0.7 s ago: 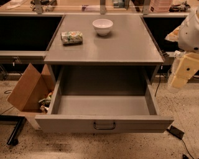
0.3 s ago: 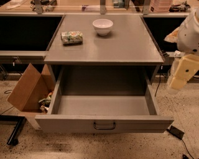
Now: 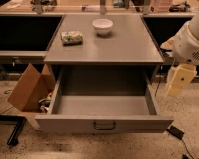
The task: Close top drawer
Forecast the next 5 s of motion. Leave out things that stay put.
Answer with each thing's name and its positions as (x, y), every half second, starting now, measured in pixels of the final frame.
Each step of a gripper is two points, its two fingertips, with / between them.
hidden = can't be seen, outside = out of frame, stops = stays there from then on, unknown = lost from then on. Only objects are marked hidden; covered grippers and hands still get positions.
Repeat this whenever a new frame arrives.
grey top drawer: (104, 99) (104, 99) (104, 99) (104, 99) (104, 99) (104, 99) (104, 99) (104, 99) (104, 99) (104, 97) (104, 91)
robot gripper with yellow fingers: (161, 47)/(169, 99) (148, 65)/(158, 116) (142, 75)/(153, 125) (139, 84)/(149, 128) (138, 107)/(143, 128) (137, 126)/(139, 136) (136, 134)/(137, 141) (135, 135)/(137, 143) (135, 134)/(137, 144) (132, 120)/(143, 157) (131, 108)/(141, 143)

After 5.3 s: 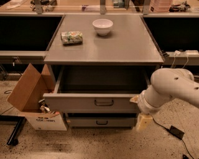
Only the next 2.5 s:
grey top drawer: (104, 87) (104, 84) (104, 84) (104, 82) (104, 81) (103, 80)
robot gripper with yellow fingers: (130, 100)/(139, 130) (131, 101)/(134, 114) (132, 100)/(133, 103) (132, 97)/(133, 100) (131, 96)/(132, 99) (131, 91)/(135, 108)

